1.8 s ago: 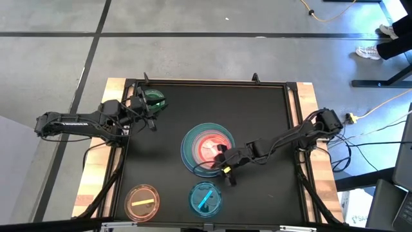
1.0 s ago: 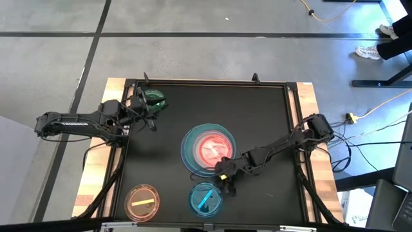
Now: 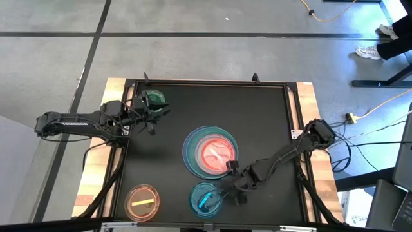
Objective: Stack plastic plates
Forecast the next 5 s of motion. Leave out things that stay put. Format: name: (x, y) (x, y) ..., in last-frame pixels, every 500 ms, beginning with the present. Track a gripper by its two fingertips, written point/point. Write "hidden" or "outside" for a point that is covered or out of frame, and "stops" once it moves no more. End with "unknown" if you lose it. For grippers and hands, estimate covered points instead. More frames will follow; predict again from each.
large blue plate: (209, 153) (206, 146) (204, 141) stops
large teal plate: (212, 152) (207, 142) (204, 137) stops
translucent pink plate: (215, 153) (209, 144) (206, 139) stops
small red plate: (217, 155) (211, 145) (207, 139) stops
translucent blue plate: (205, 199) (205, 199) (205, 199) (205, 199) (205, 200) (204, 202) (205, 202) (208, 186) (209, 152) (207, 137) (207, 136)
right gripper: (228, 174)/(229, 177) (221, 167)/(222, 169) (216, 172)/(218, 176) (213, 183)/(217, 189) (213, 189)/(217, 194) (214, 192)/(216, 195) (215, 193)/(217, 195) (218, 181)/(219, 183) (220, 150)/(220, 152) (218, 138)/(219, 140) (218, 138)/(219, 140)

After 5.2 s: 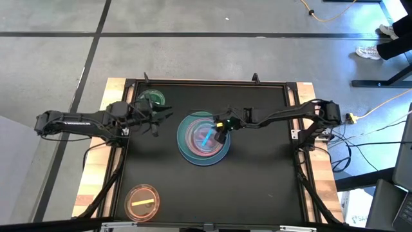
translucent green plate: (152, 101) (152, 101) (152, 101) (152, 101) (151, 101) (151, 101) (154, 101) (171, 103) (192, 114) (201, 126) (200, 131)
left gripper: (172, 107)/(173, 113) (165, 107)/(168, 113) (157, 106)/(163, 113) (152, 108)/(159, 115) (153, 110)/(157, 114) (154, 111)/(156, 112) (156, 110)/(157, 112) (166, 112)/(168, 114) (184, 124)/(185, 126) (191, 136)/(192, 138) (191, 141)/(192, 142)
right gripper: (218, 138)/(219, 140) (222, 140)/(223, 145) (226, 142)/(227, 150) (230, 142)/(231, 151) (227, 144)/(229, 153) stops

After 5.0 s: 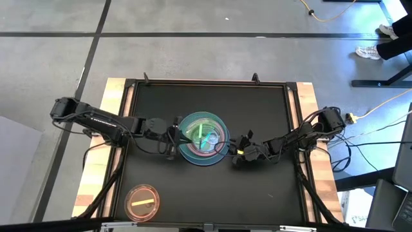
translucent green plate: (200, 131) (206, 136) (206, 137) stops
translucent orange plate: (142, 203) (142, 203) (142, 203) (142, 203) (142, 203) (142, 203) (142, 203) (142, 203) (147, 204) (159, 199) (180, 172)
left gripper: (191, 141)/(192, 142) (197, 144)/(198, 146) (196, 140)/(196, 144) (195, 136)/(194, 142) (189, 140)/(187, 147) (164, 170)/(159, 175) (149, 191)/(142, 193) (146, 194)/(142, 196) (147, 194)/(145, 195) (154, 190)/(152, 191) (172, 165)/(171, 167)
right gripper: (226, 144)/(228, 153) (226, 144)/(228, 153) (226, 144)/(227, 155) (227, 143)/(226, 157) (228, 144)/(227, 159) (230, 152)/(232, 166) stops

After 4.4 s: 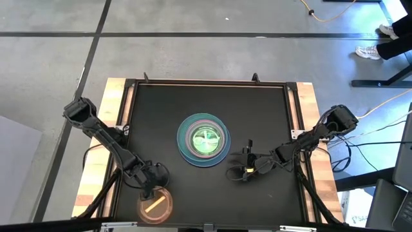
translucent orange plate: (154, 205) (176, 178) (197, 150) (205, 140) stops
left gripper: (150, 195)/(148, 196) (168, 170)/(167, 172) (186, 146)/(186, 148) (193, 132)/(193, 135) (192, 126)/(193, 131) (184, 126)/(184, 129) (173, 126)/(173, 127) (168, 126)/(168, 127) (166, 126)/(166, 127) stops
right gripper: (230, 154)/(232, 168) (230, 154)/(232, 168) (230, 154)/(232, 168) (230, 154)/(232, 167) (230, 154)/(232, 167) (230, 151)/(233, 163) (242, 143)/(243, 149) (250, 139)/(250, 140) (253, 136)/(253, 137) (257, 133)/(257, 134) (258, 131)/(258, 133)

